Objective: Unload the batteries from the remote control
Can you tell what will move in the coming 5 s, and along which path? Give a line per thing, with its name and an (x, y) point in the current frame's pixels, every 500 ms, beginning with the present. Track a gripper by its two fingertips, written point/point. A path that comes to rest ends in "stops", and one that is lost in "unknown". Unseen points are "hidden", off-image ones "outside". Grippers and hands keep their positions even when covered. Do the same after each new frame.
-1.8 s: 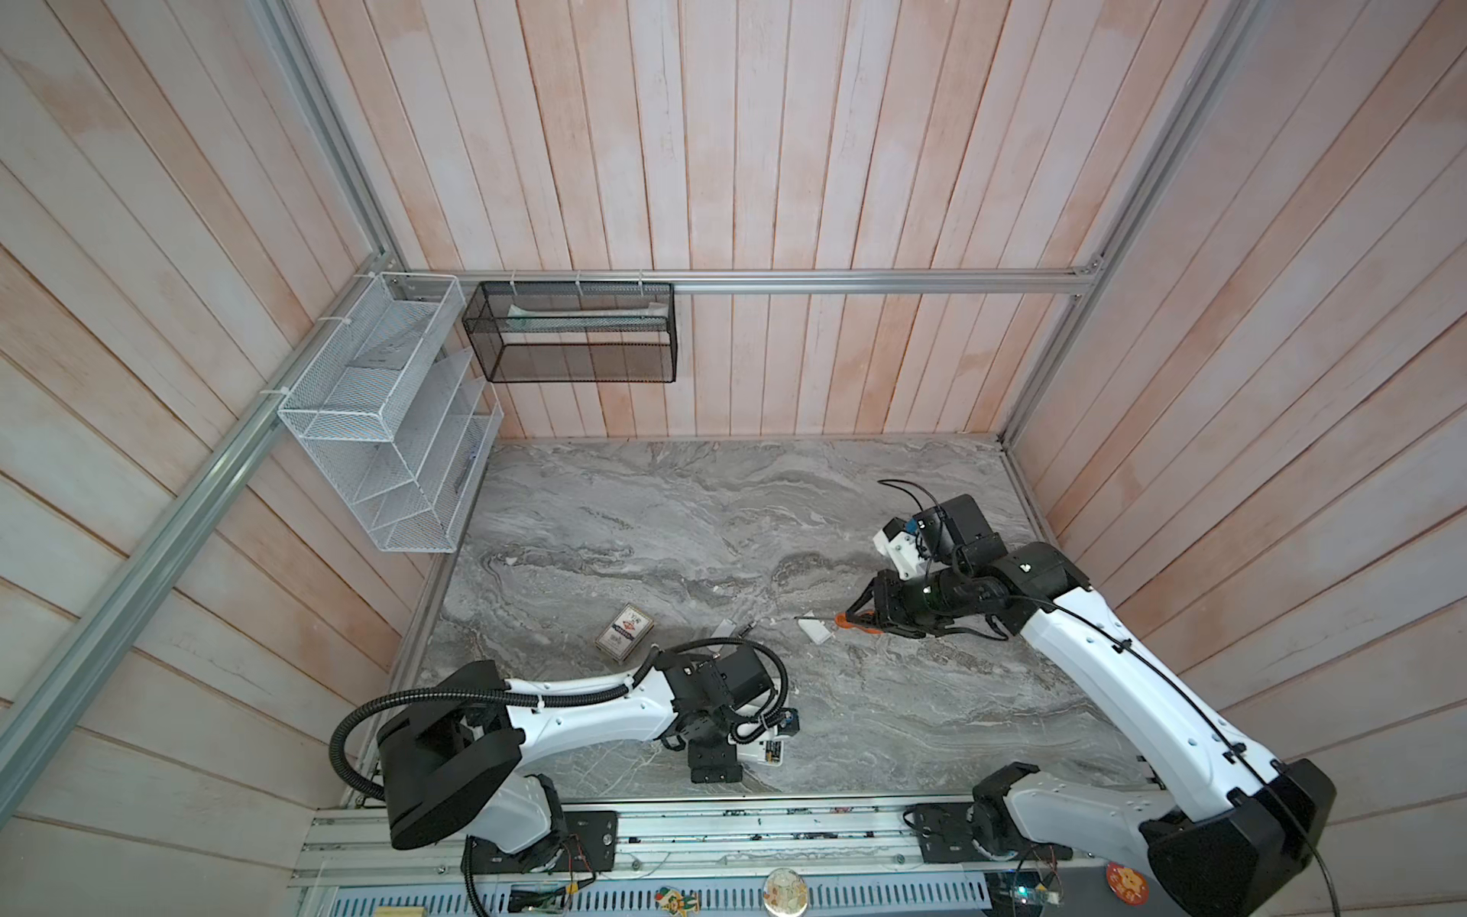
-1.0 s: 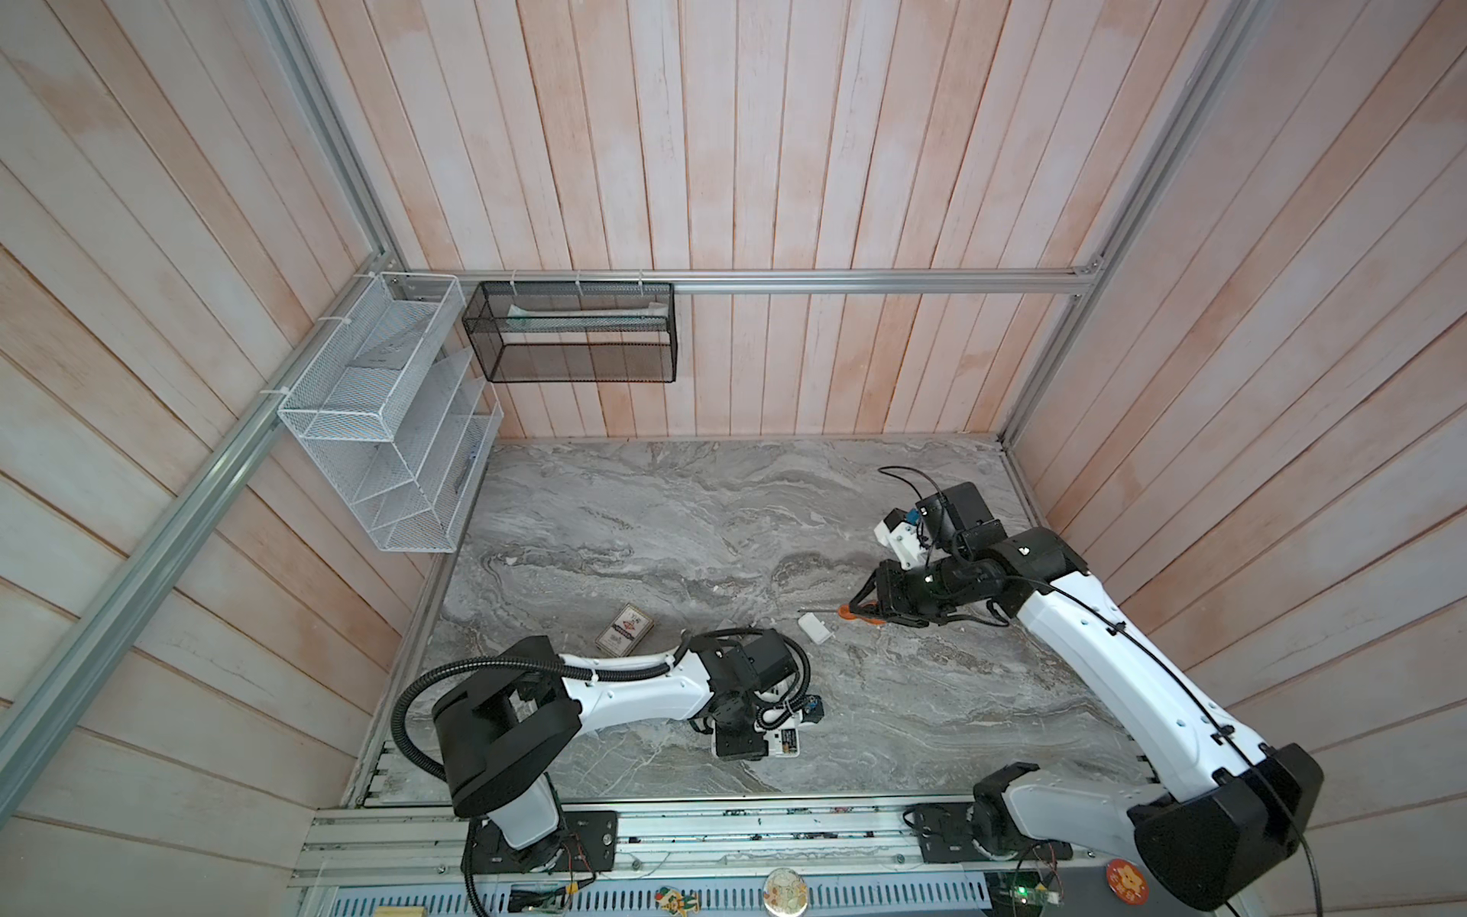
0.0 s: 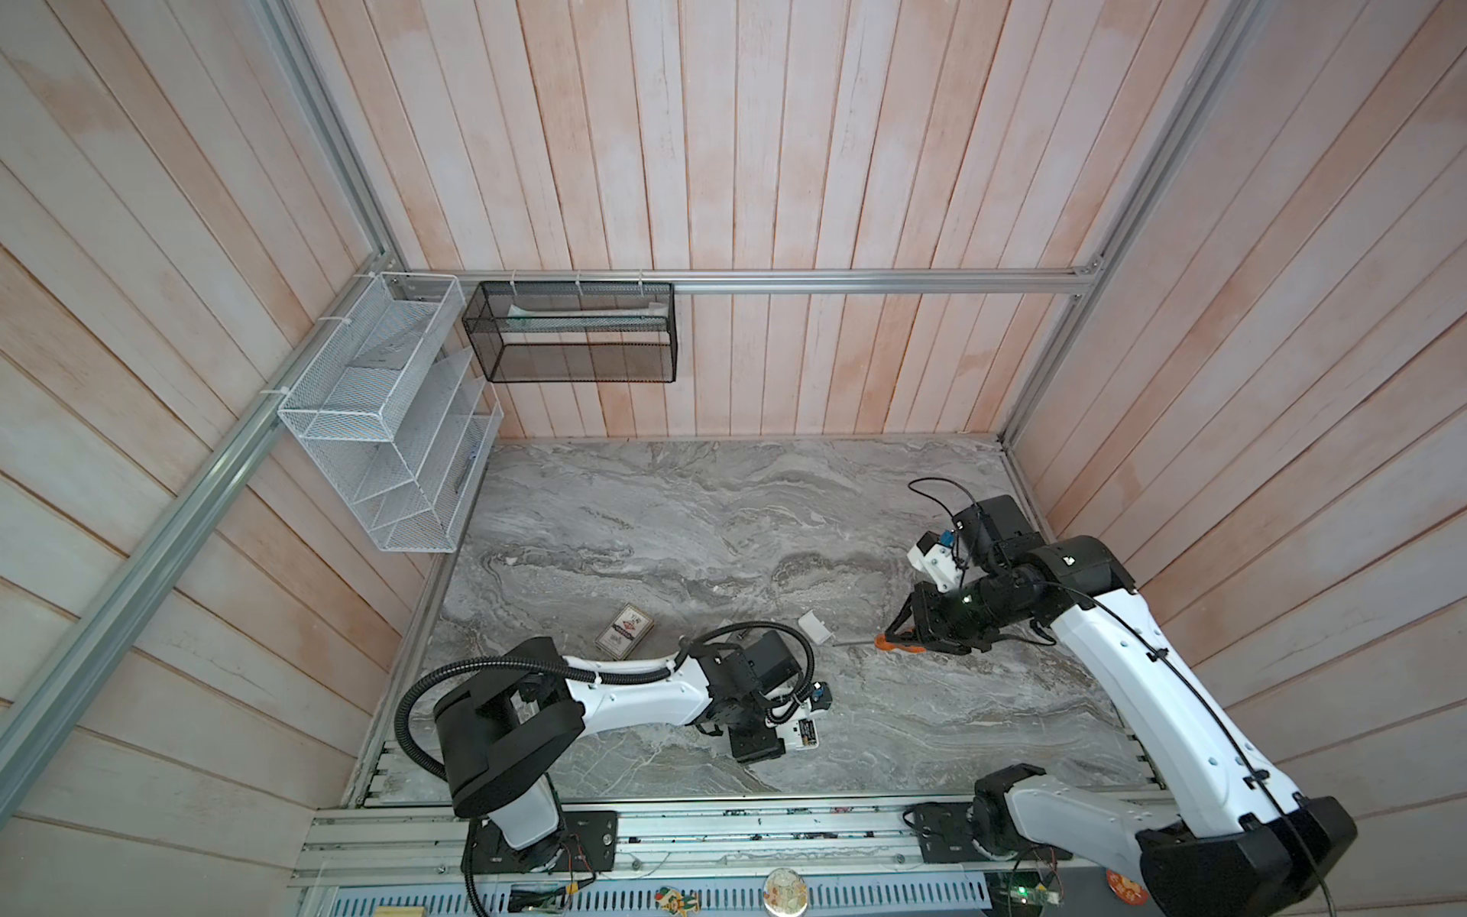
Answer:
white remote control: (775, 738) (775, 738) (775, 740) (770, 743) (757, 743) (743, 743) stops
orange-handled screwdriver: (883, 644) (876, 679) (866, 697) (857, 706) (855, 691) (854, 676) (849, 678) (843, 692) (839, 703) (835, 701) (828, 696)
small black battery: (807, 734) (807, 731) (807, 734) (800, 736) (787, 736) (773, 736) stops
robot's left gripper: (766, 718)/(775, 758) (760, 721)/(767, 762) (759, 724)/(765, 758) (754, 727)/(759, 761) (724, 731)/(731, 765) (718, 731)/(725, 764) (724, 722)/(733, 765) (710, 717)/(720, 770) stops
robot's right gripper: (888, 637)/(904, 642) (883, 672)/(898, 675) (866, 695)/(880, 694) (855, 706)/(868, 700) (831, 680)/(842, 671) (836, 664)/(843, 649) (854, 693)/(858, 676) (844, 702)/(846, 685) (841, 705)/(843, 688) (838, 702)/(841, 686) (829, 700)/(833, 685)

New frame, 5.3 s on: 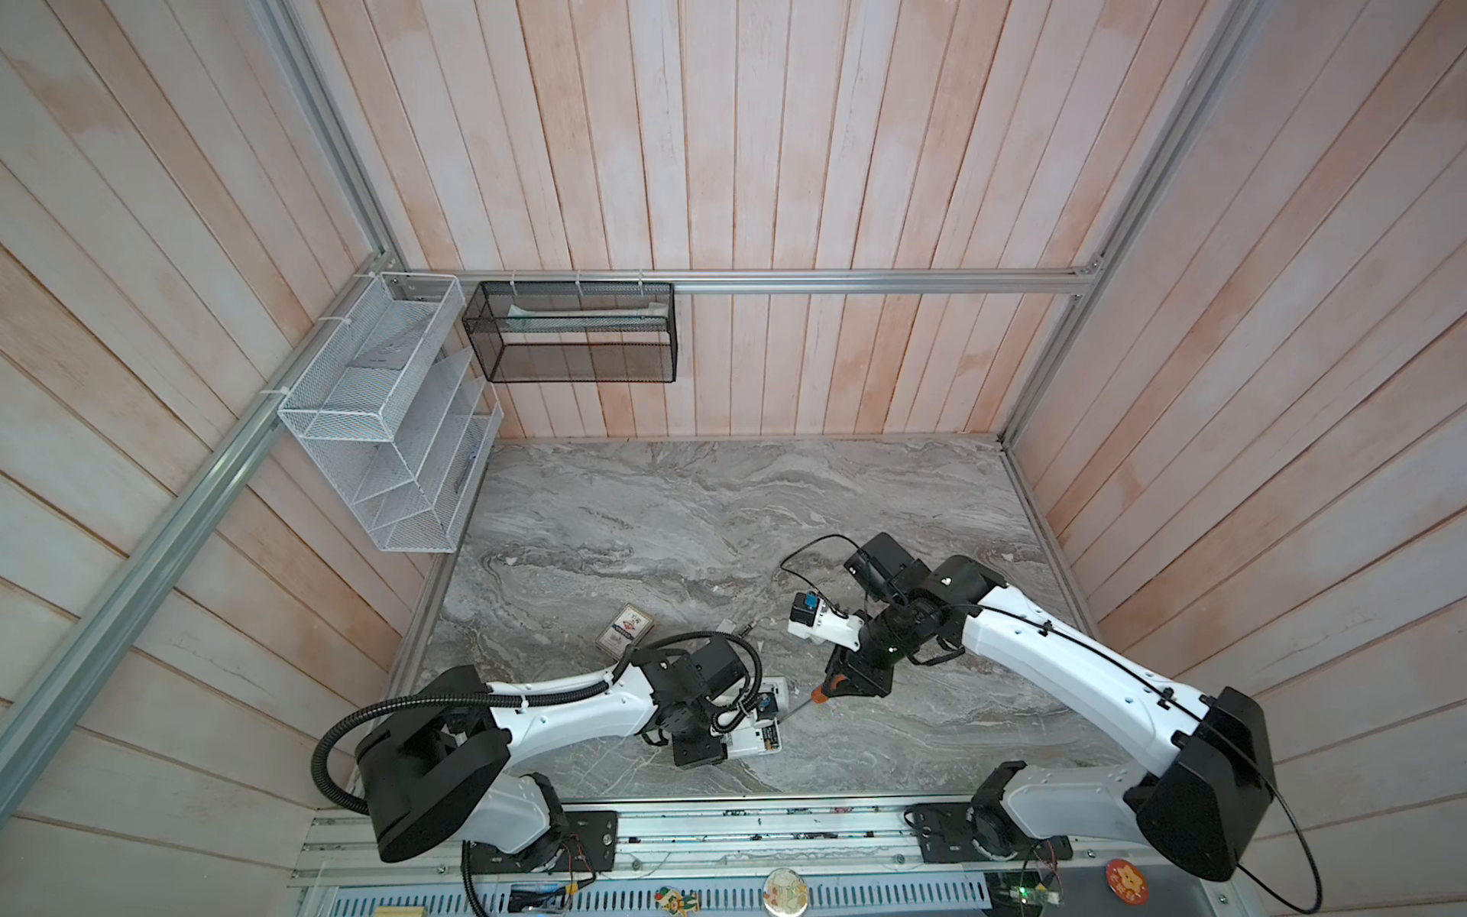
white remote control: (738, 740) (737, 740) (733, 729) (730, 713) stops
small black battery: (770, 736) (769, 735) (764, 723) (760, 702) stops
robot's left gripper: (712, 727)/(717, 762) (712, 727)/(717, 762) (704, 715)/(712, 749) (703, 701)/(714, 732) stops

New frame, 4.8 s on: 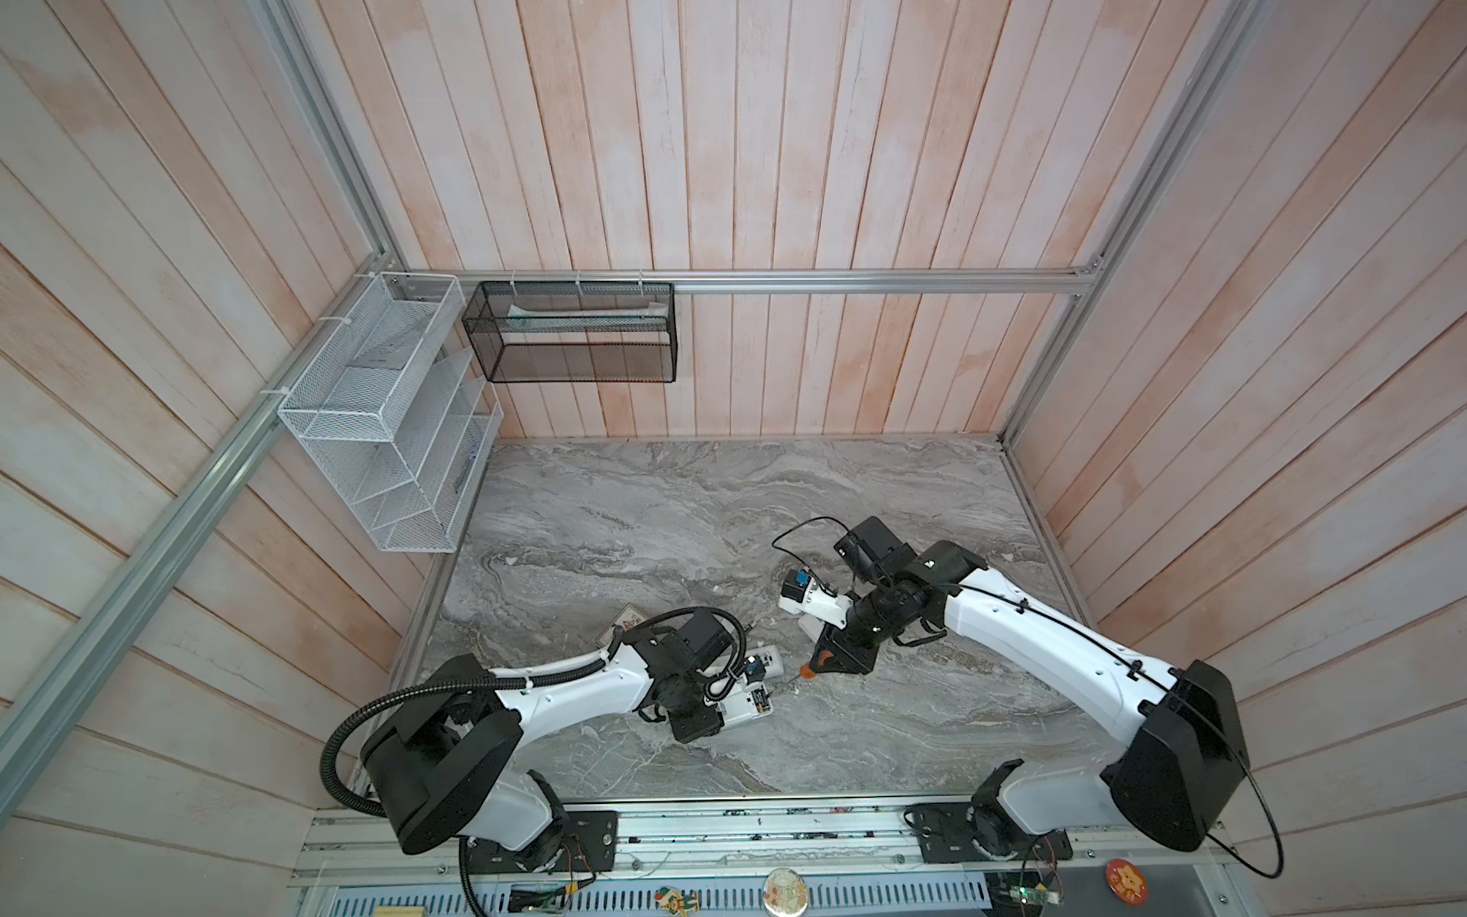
robot's right gripper: (812, 668)/(817, 655) (823, 680)/(827, 665) (819, 675)/(823, 660) (820, 671)/(826, 657) (822, 675)/(827, 661) (826, 692)/(828, 676) (824, 697)/(825, 681) (824, 703)/(824, 687) (823, 701)/(823, 685) (814, 689)/(817, 676) (805, 681)/(809, 671)

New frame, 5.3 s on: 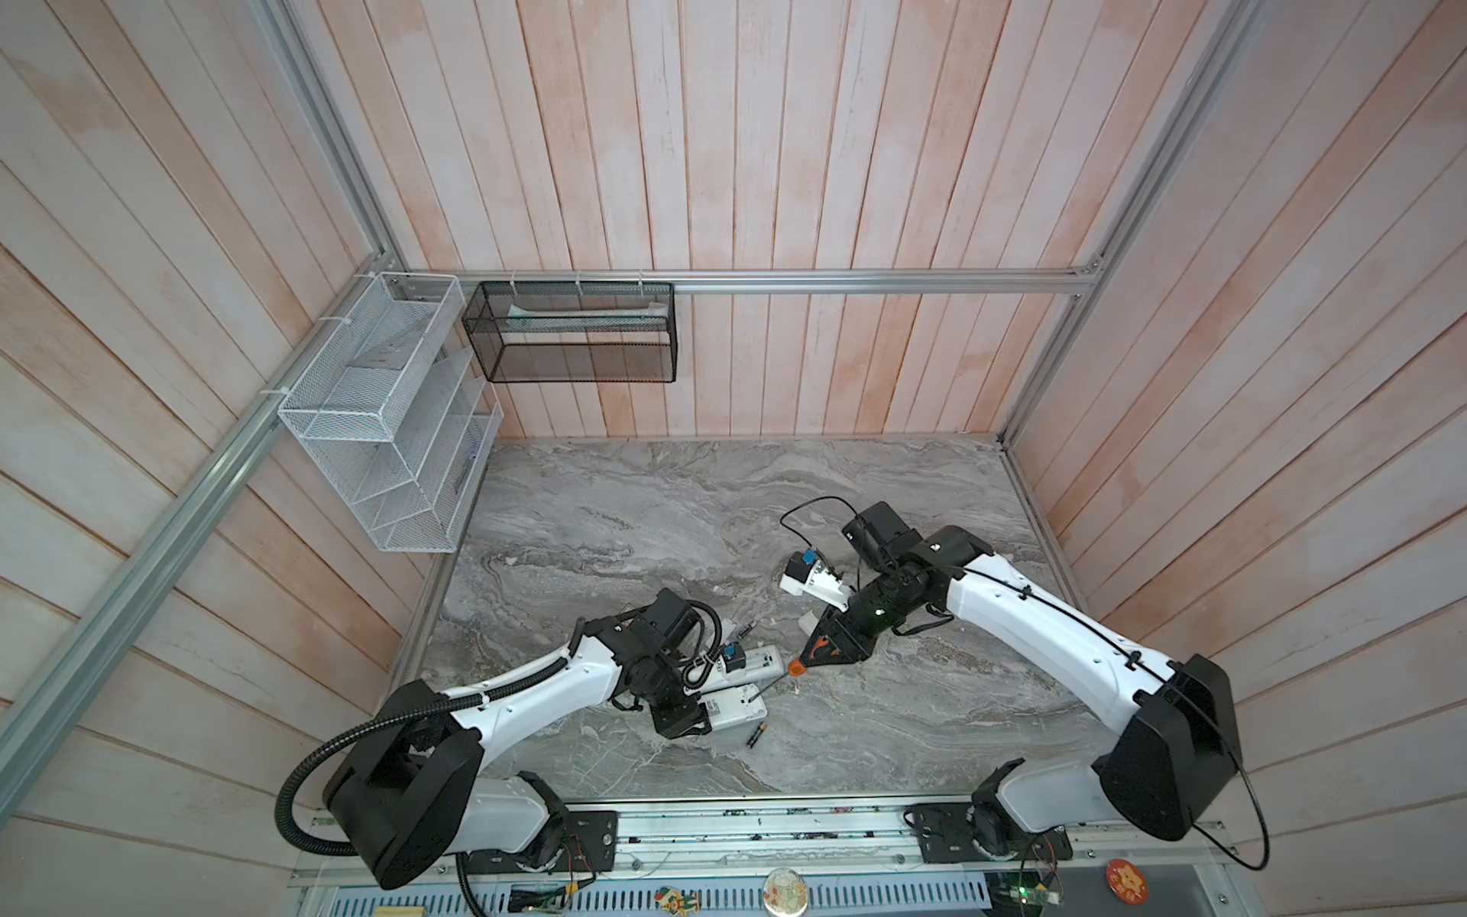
white remote control: (724, 711) (724, 706) (728, 708) (743, 736) (754, 750) stops
orange-handled screwdriver: (800, 665) (802, 665) (830, 643) (838, 608) (850, 598) (854, 595) (852, 583) (846, 572) (841, 565) (838, 573) (830, 574)
small black battery: (754, 736) (799, 770) (836, 799) (873, 826) stops
robot's left gripper: (698, 701)/(707, 731) (698, 697)/(708, 727) (700, 696)/(710, 726) (719, 724)/(724, 758) (728, 735)/(733, 770) (727, 722)/(738, 785) (729, 613)/(768, 664) (739, 606)/(761, 578) (782, 575)/(787, 546) (790, 550)/(790, 545) (784, 536)/(784, 533)
robot's right gripper: (802, 662)/(807, 653) (806, 659)/(813, 650) (832, 652)/(843, 650) (841, 598)/(852, 598) (852, 594)/(862, 593) (858, 591)/(868, 591) (856, 579)/(865, 579) (859, 561)/(867, 559) (842, 561)/(848, 559) (839, 571)/(846, 568) (828, 574)/(834, 571)

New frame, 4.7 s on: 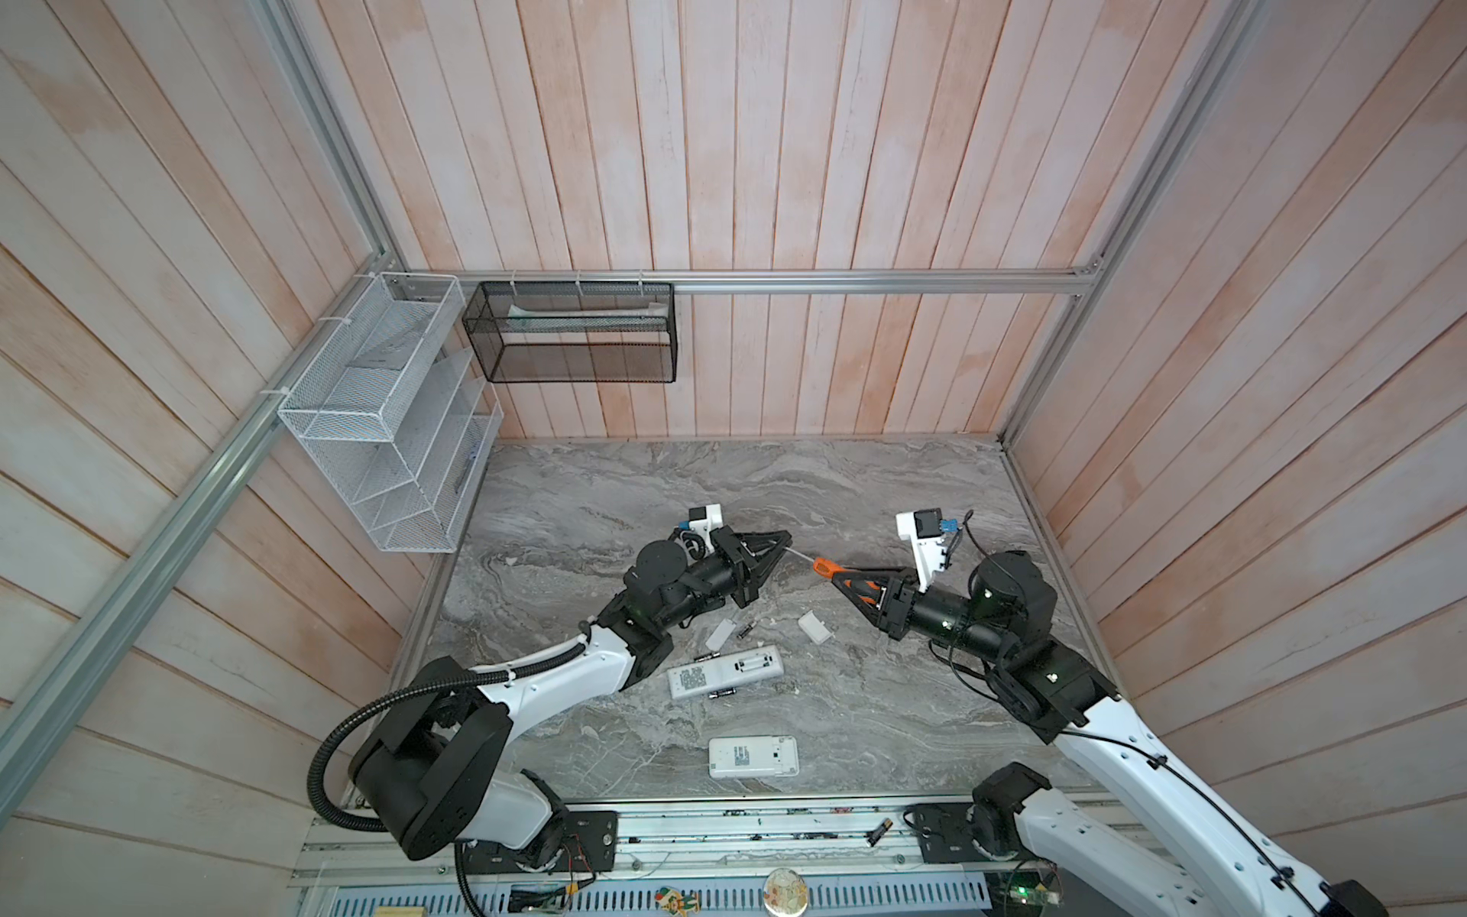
orange-handled screwdriver: (837, 575) (825, 573) (800, 589) (795, 610) (798, 612) (796, 614) (836, 622) (852, 634) (849, 644) stops
robot's left gripper: (790, 538)/(790, 535) (780, 538)/(780, 536) (764, 541)/(765, 539) (771, 557)/(772, 555) (772, 559)/(773, 557) (771, 562)/(774, 557) (735, 566)/(762, 536) (657, 610)/(689, 576) (607, 622)/(642, 582) (547, 595)/(593, 561) (514, 588)/(575, 571)
robot's right gripper: (835, 576)/(840, 573) (823, 575)/(836, 570) (815, 588)/(844, 576) (785, 630)/(810, 612) (787, 622)/(801, 612) (787, 619)/(794, 614) (827, 619)/(834, 618) (846, 639)/(853, 640) (842, 650)/(860, 651) (883, 581)/(910, 584) (936, 560)/(986, 562)

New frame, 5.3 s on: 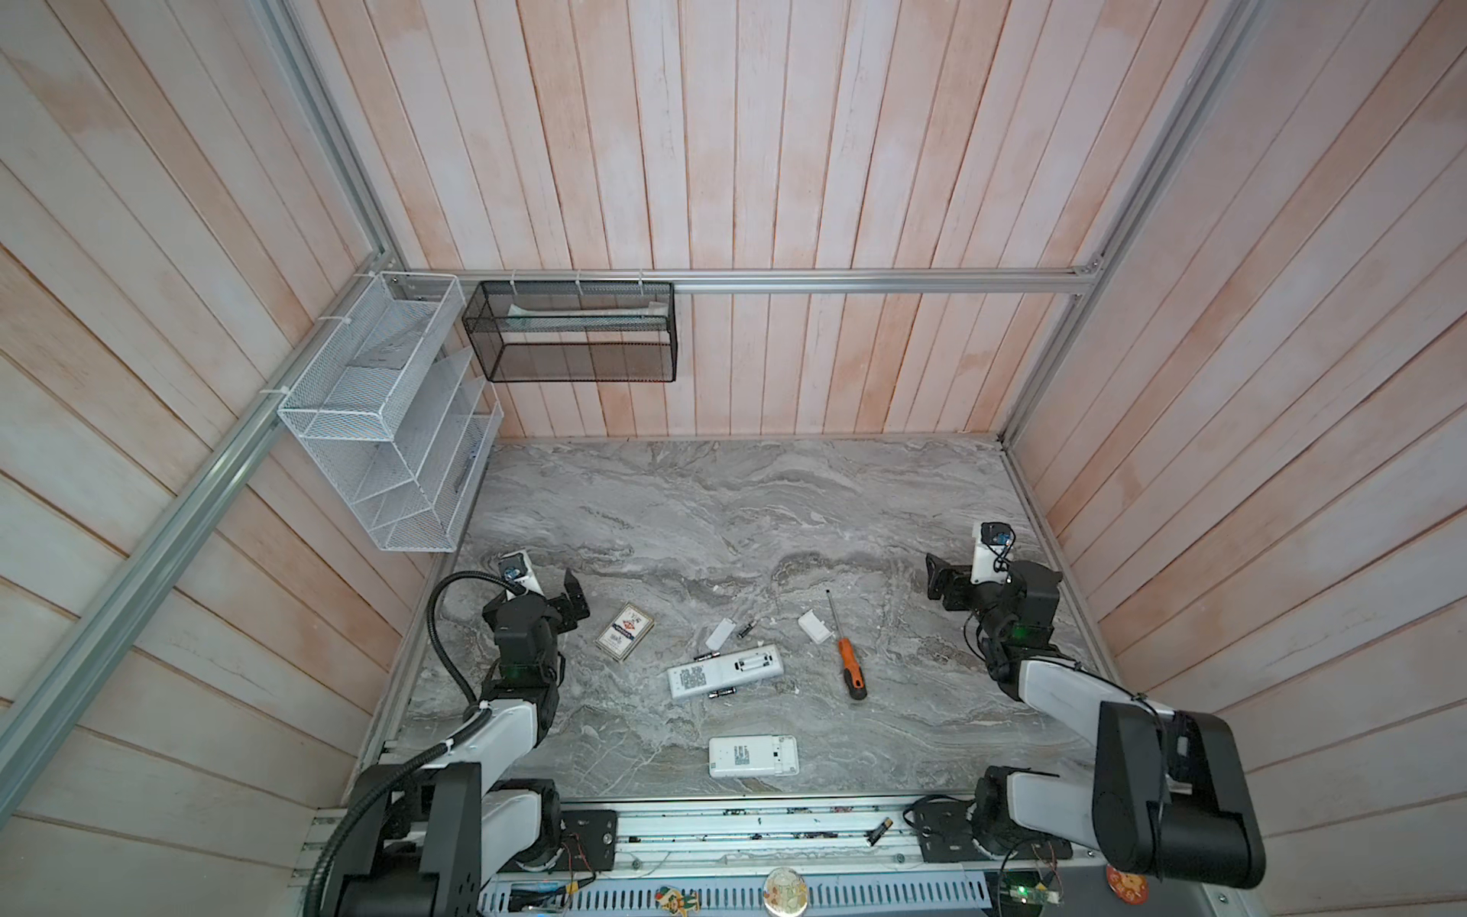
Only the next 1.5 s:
robot's left gripper: (511, 589)/(569, 572) (545, 563)/(599, 562) stops

